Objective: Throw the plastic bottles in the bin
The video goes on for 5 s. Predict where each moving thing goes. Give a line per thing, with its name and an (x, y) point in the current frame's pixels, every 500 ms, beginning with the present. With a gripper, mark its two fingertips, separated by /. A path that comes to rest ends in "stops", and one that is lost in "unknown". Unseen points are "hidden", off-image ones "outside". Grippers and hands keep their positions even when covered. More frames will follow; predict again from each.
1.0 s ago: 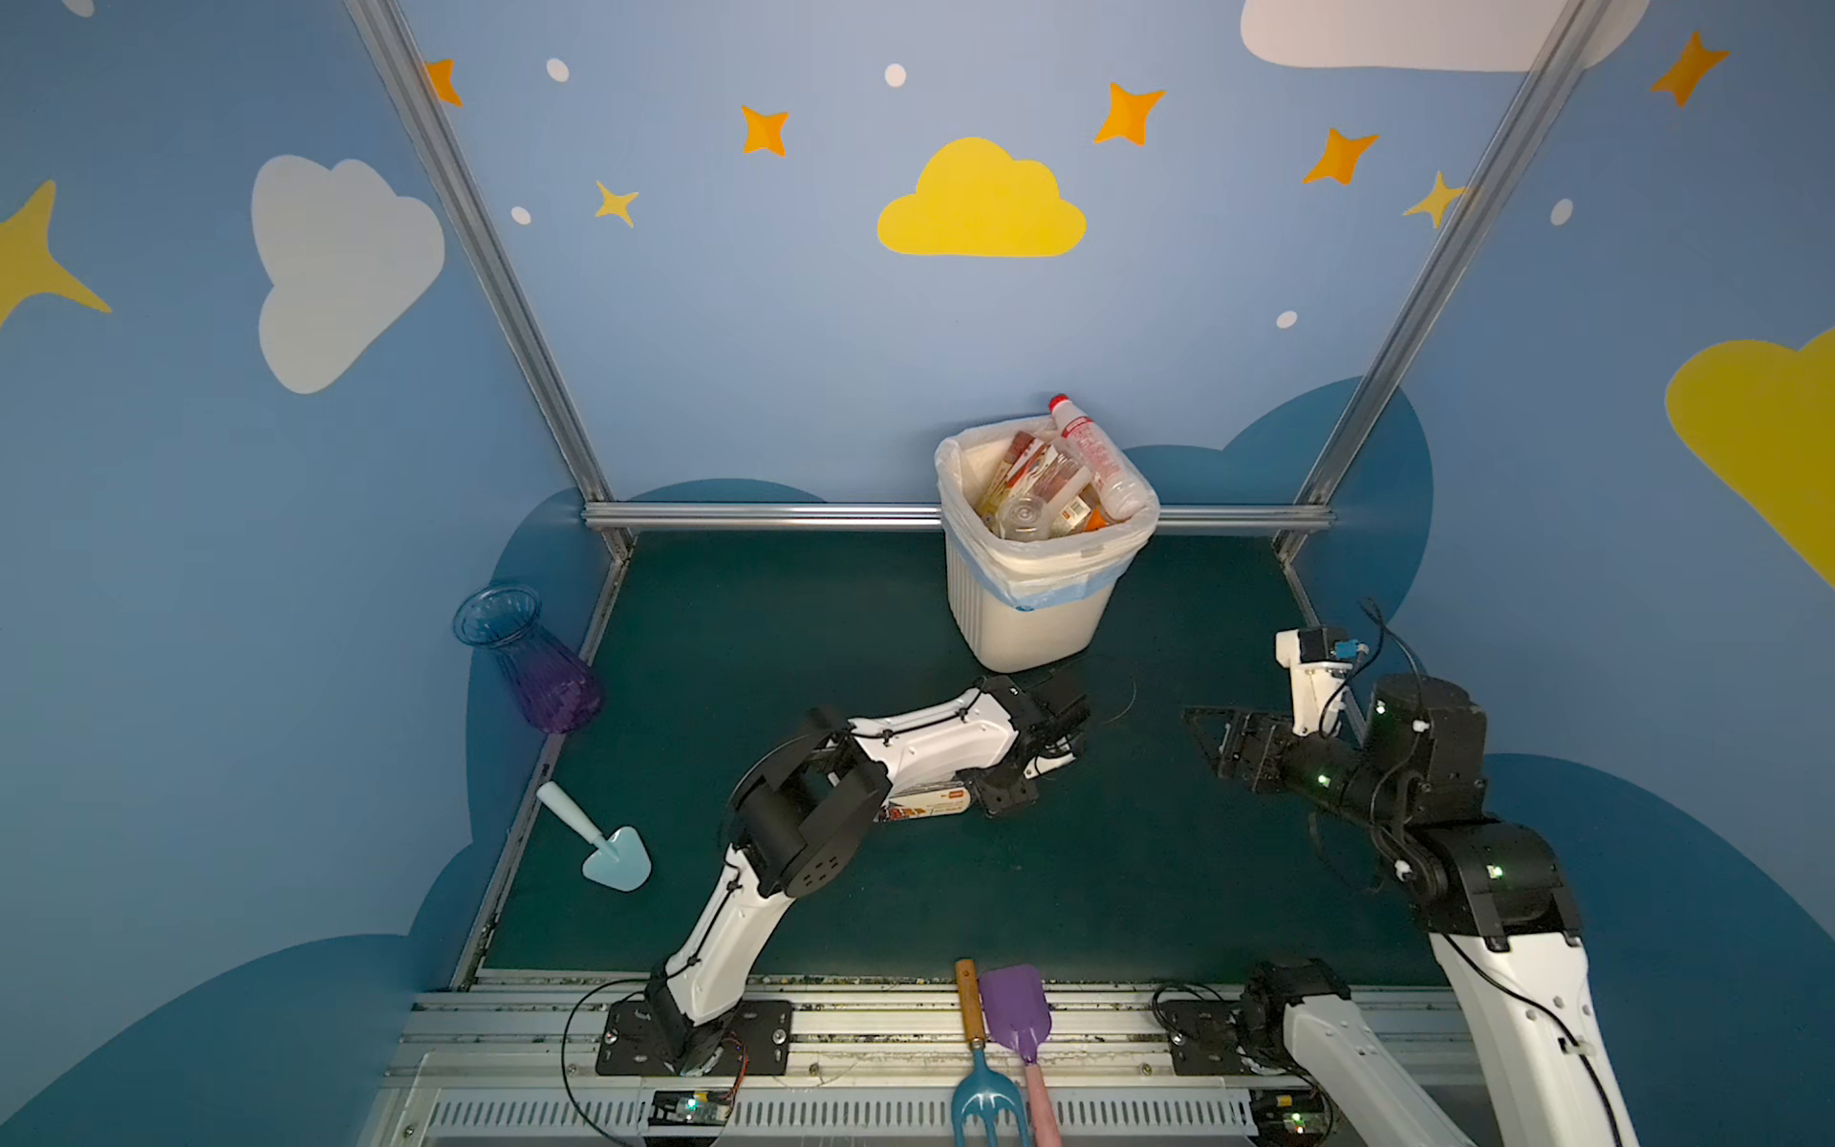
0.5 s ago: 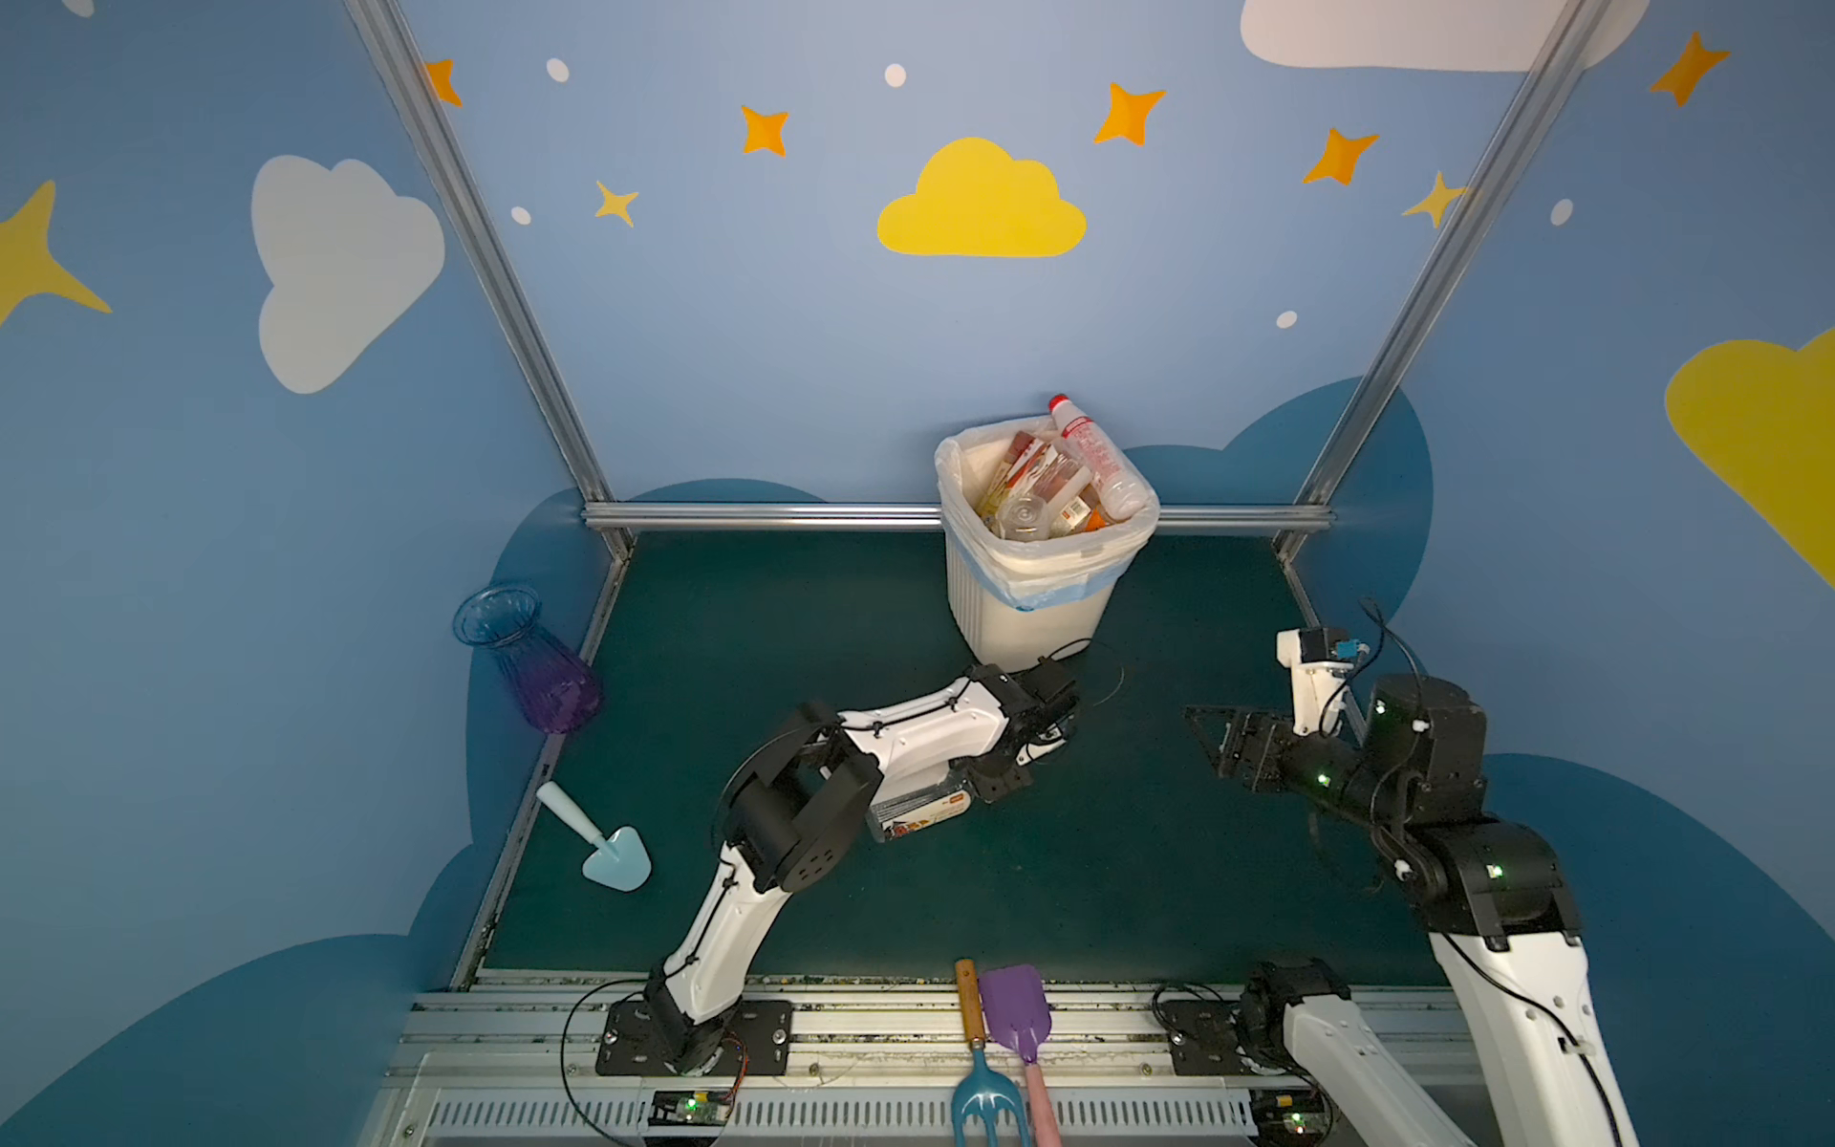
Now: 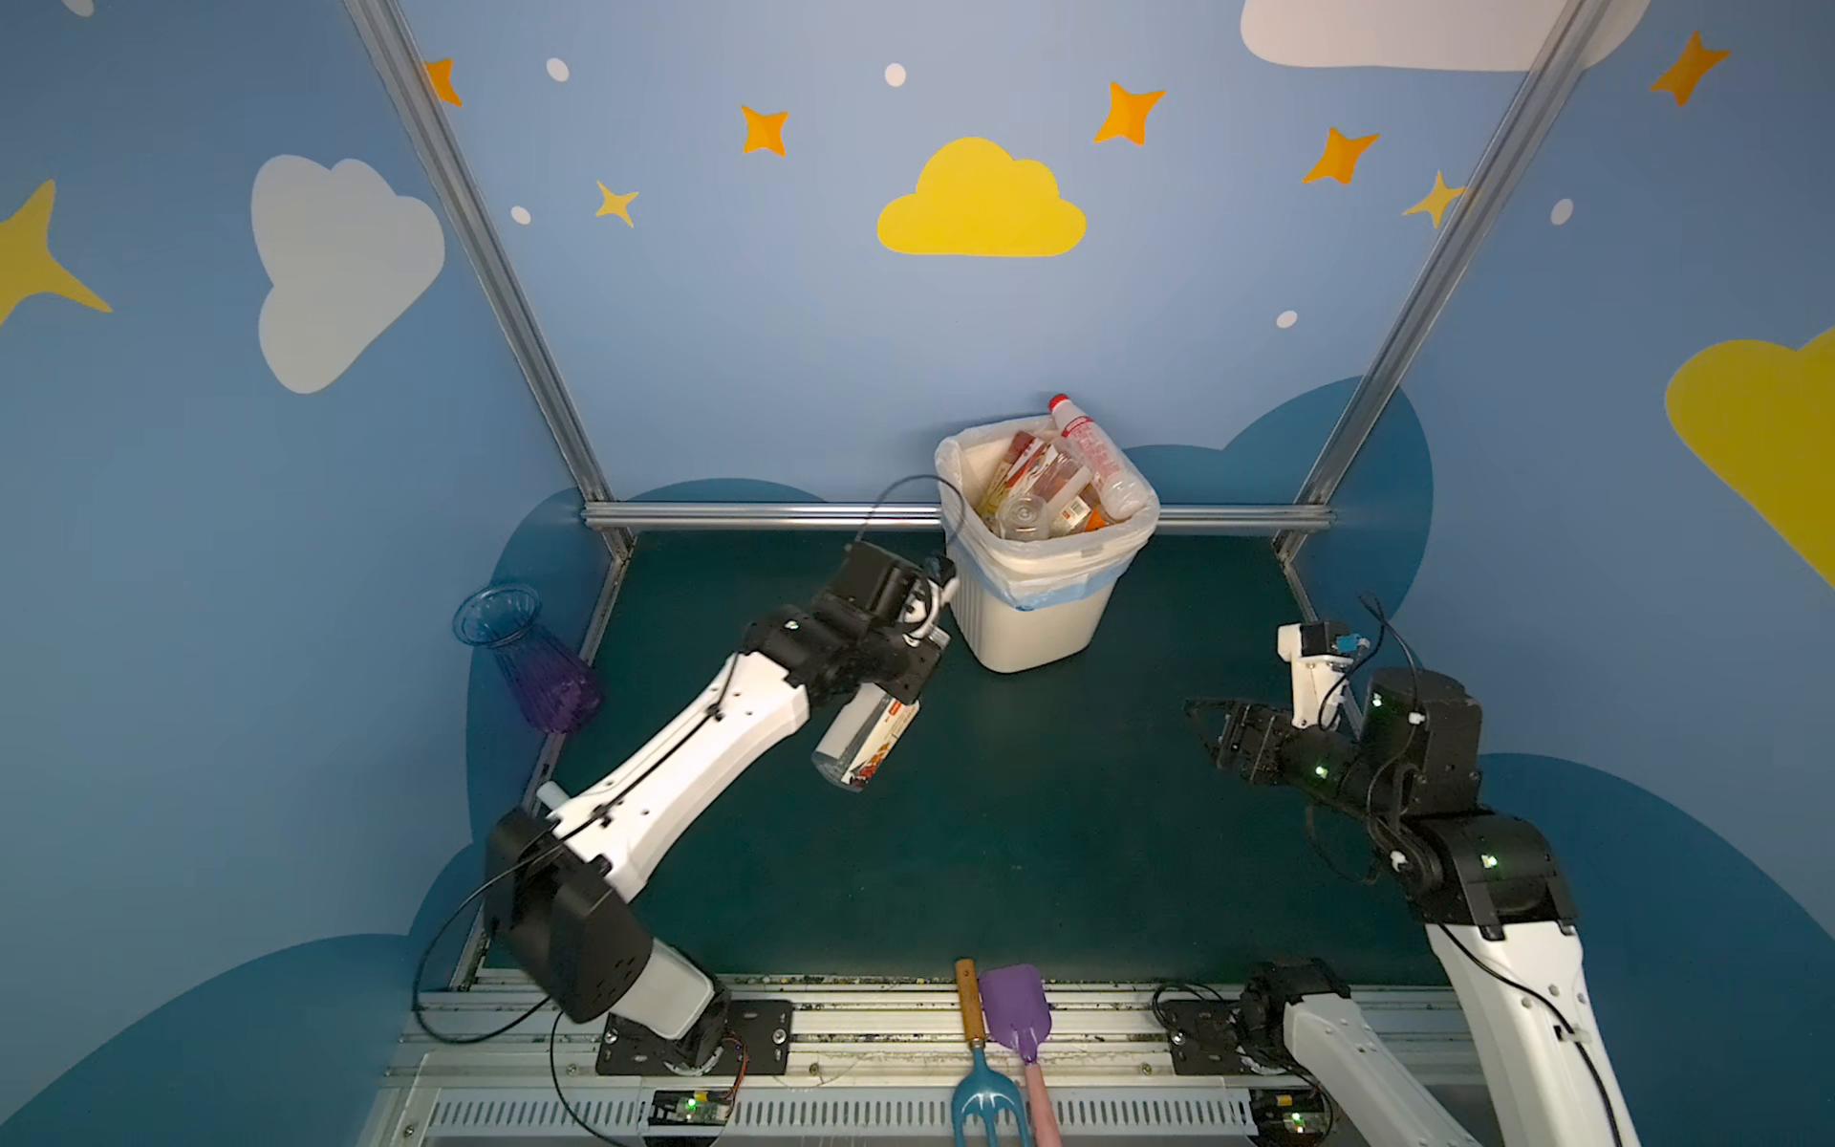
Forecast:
clear bottle with white cap: (877, 717) (893, 555) (966, 453) (1004, 510) stops
left gripper: (895, 657)/(926, 680) (916, 480)/(901, 520) (998, 367)/(975, 416) (1075, 427)/(1047, 467) (915, 591)/(912, 625) (800, 711)/(803, 754) (763, 734)/(766, 766) (771, 720)/(774, 748) (774, 705)/(777, 734) stops
right gripper: (1187, 703)/(1198, 748) (1164, 670)/(1178, 710) (1141, 654)/(1155, 685) (1150, 660)/(1167, 697) (1173, 694)/(1187, 737) (1153, 737)/(1167, 777) (1112, 777)/(1118, 809) (1124, 768)/(1127, 800) (1161, 760)/(1161, 797) (1196, 746)/(1190, 779) (1209, 733)/(1201, 766)

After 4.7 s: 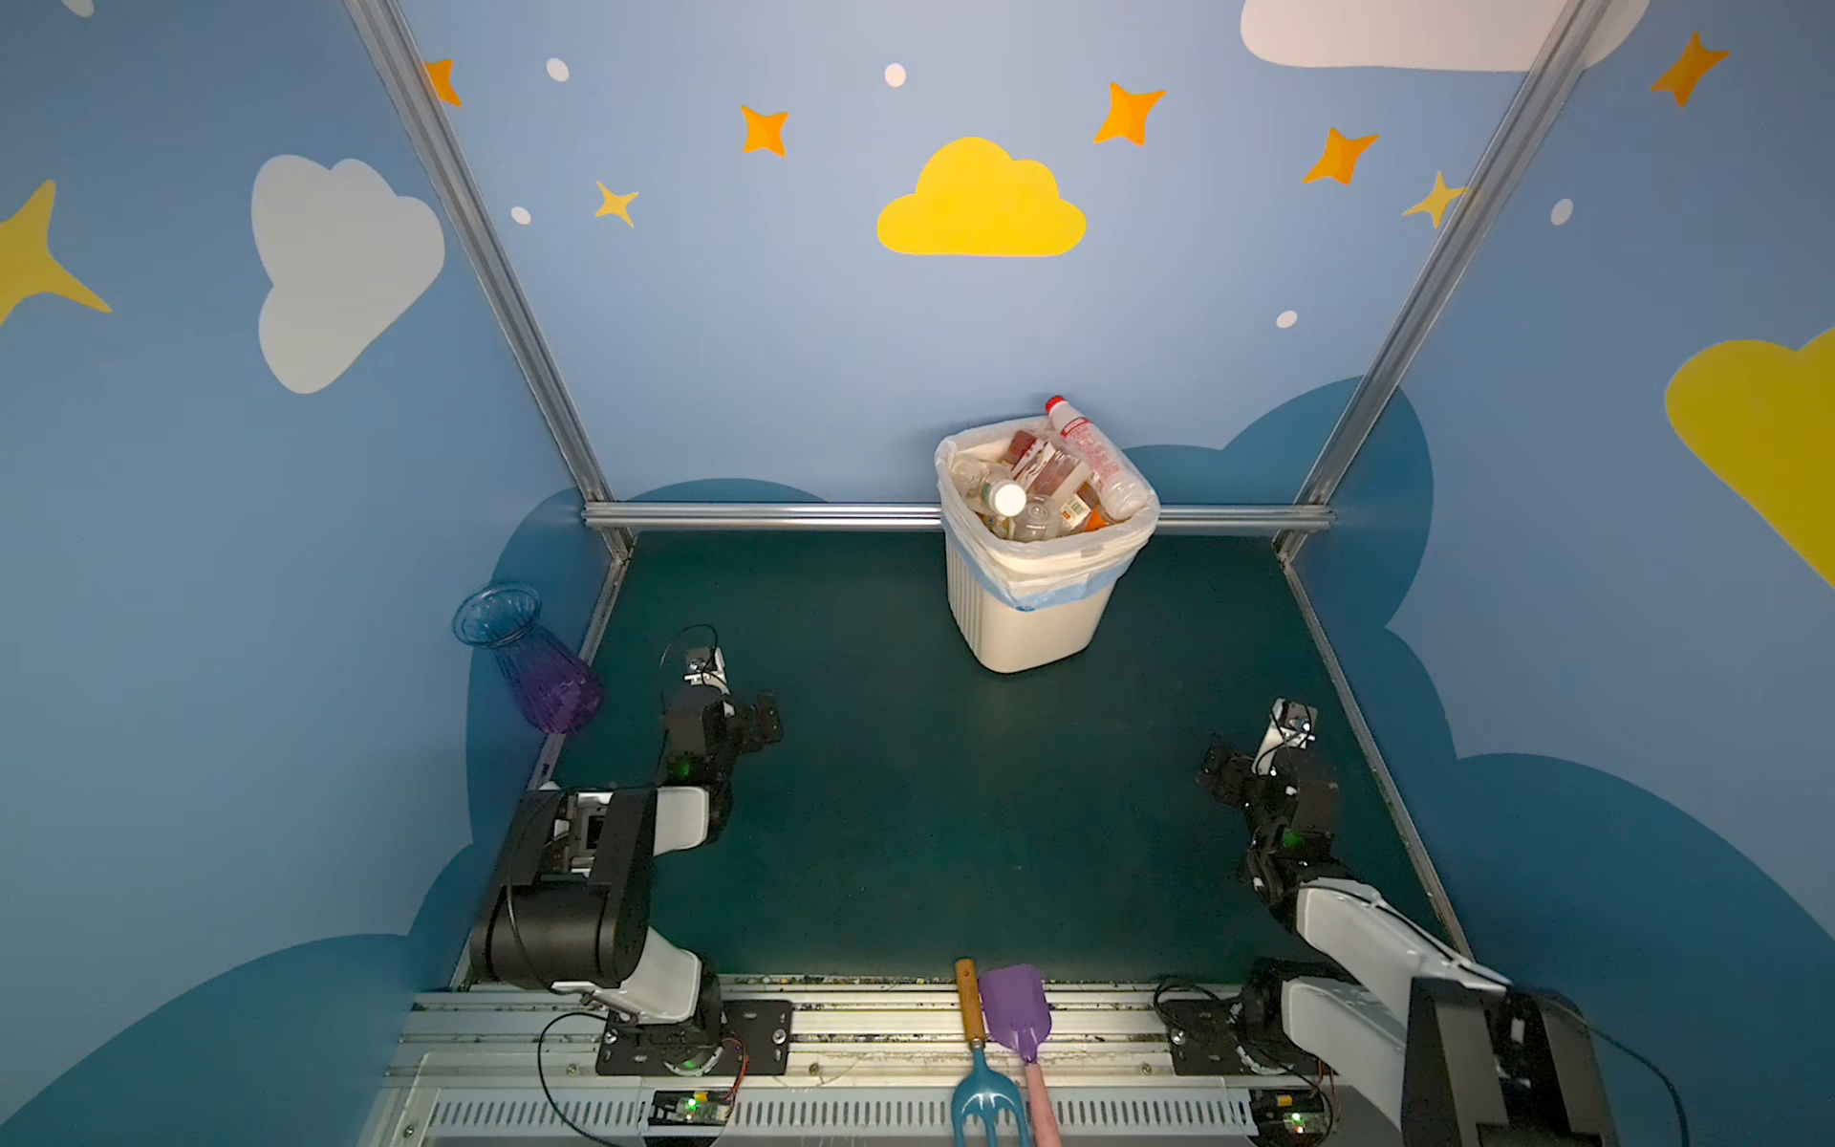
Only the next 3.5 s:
right gripper: (1210, 740)/(1201, 771) (1209, 729)/(1201, 762) (1208, 717)/(1201, 753) (1198, 705)/(1193, 742) (1162, 695)/(1162, 729) stops

